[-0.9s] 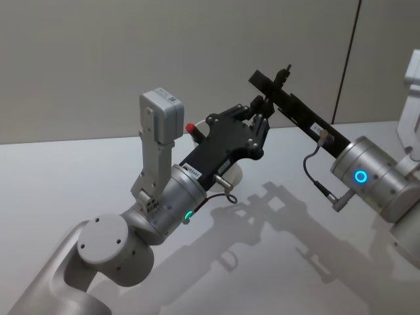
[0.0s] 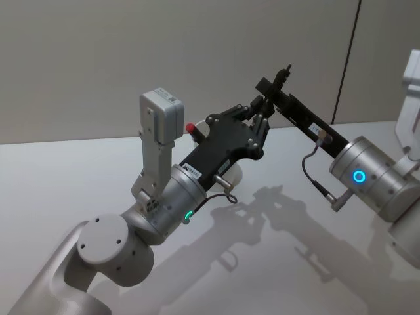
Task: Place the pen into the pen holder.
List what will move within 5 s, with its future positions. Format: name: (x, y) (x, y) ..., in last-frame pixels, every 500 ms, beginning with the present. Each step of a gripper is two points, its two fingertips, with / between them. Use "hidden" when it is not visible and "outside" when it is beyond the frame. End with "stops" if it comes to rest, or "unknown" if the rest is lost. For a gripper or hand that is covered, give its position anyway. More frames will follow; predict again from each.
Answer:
black pen: (266, 108) (266, 108) (265, 108) (265, 107) (283, 96) (307, 81) (338, 63) (344, 53) (316, 56) (276, 72) (236, 88)
robot's left gripper: (263, 102)/(269, 105) (263, 102)/(269, 105) (262, 101)/(271, 105) (253, 94)/(281, 108) (251, 93)/(290, 114) (248, 92)/(291, 115) (247, 92)/(290, 114) (222, 91)/(265, 112) (169, 88)/(217, 108) (119, 85)/(171, 104) (103, 84)/(156, 102)
robot's right gripper: (262, 81)/(265, 84) (262, 82)/(265, 84) (262, 82)/(265, 84) (262, 82)/(266, 84) (272, 76)/(276, 78) (313, 49)/(316, 52) (356, 28)/(358, 32) (358, 19)/(362, 22) (320, 18)/(326, 20) (270, 28)/(276, 27) (221, 57)/(227, 55)

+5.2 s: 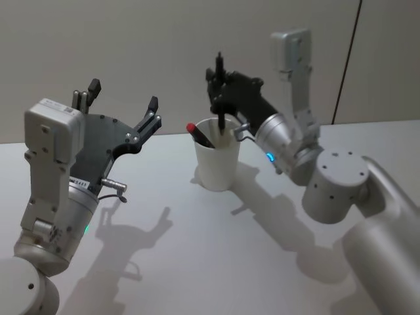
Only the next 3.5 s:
black pen: (220, 94) (216, 115) (212, 135) (207, 156) stops
robot's left gripper: (100, 83)/(154, 101) (97, 83)/(151, 101) (96, 83)/(151, 101) (96, 83)/(150, 101) (98, 84)/(152, 102) (140, 98)/(187, 118) (173, 110)/(215, 131) (174, 111)/(216, 132)
robot's right gripper: (207, 72)/(213, 70) (189, 89)/(204, 82) (177, 98)/(209, 82) (201, 77)/(242, 59) (219, 71)/(263, 54) (255, 95)/(298, 80) (294, 124)/(337, 109) (321, 145)/(366, 130)

